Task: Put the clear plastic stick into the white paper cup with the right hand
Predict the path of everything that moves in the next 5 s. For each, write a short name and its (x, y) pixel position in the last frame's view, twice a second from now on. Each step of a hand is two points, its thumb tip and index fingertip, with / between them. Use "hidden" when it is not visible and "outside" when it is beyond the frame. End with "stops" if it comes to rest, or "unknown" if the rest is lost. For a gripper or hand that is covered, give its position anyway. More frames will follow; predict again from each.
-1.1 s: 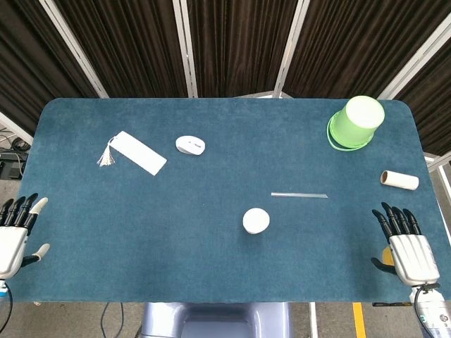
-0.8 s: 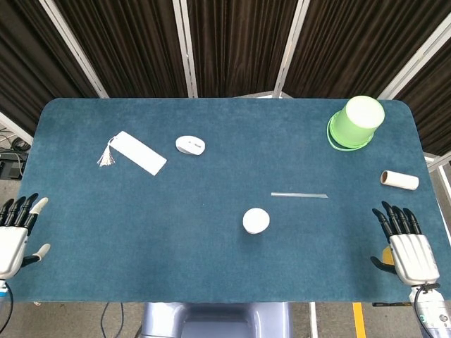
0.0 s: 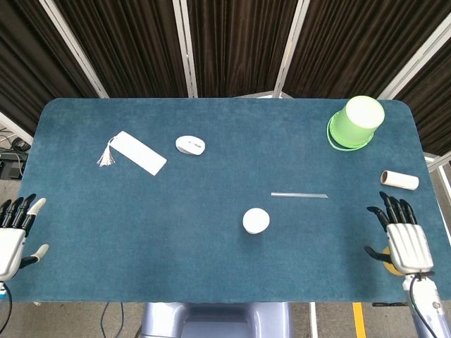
clear plastic stick: (300, 195) (300, 195) (300, 195) (300, 195) (300, 195) (300, 194) (292, 194) (277, 189) (273, 194) (266, 201) (257, 204)
right robot hand: (365, 248)/(368, 208) (340, 215)/(345, 198) (320, 203)/(323, 192) (304, 201)/(307, 192) (297, 198)/(300, 191) (296, 197)/(297, 191) (289, 196)/(290, 190) (275, 192)/(276, 185) (274, 196)/(276, 190) (267, 204)/(268, 197) (257, 208)/(260, 202)

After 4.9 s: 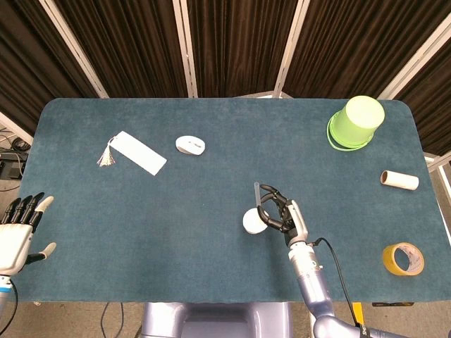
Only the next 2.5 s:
clear plastic stick: (259, 204) (253, 206) (248, 209) (235, 213) (235, 213) (235, 217)
right robot hand: (259, 208)/(261, 201) (253, 210)/(255, 204) (248, 213)/(249, 206) (249, 215)/(251, 197) (288, 206)/(293, 178) (368, 224)/(376, 176)

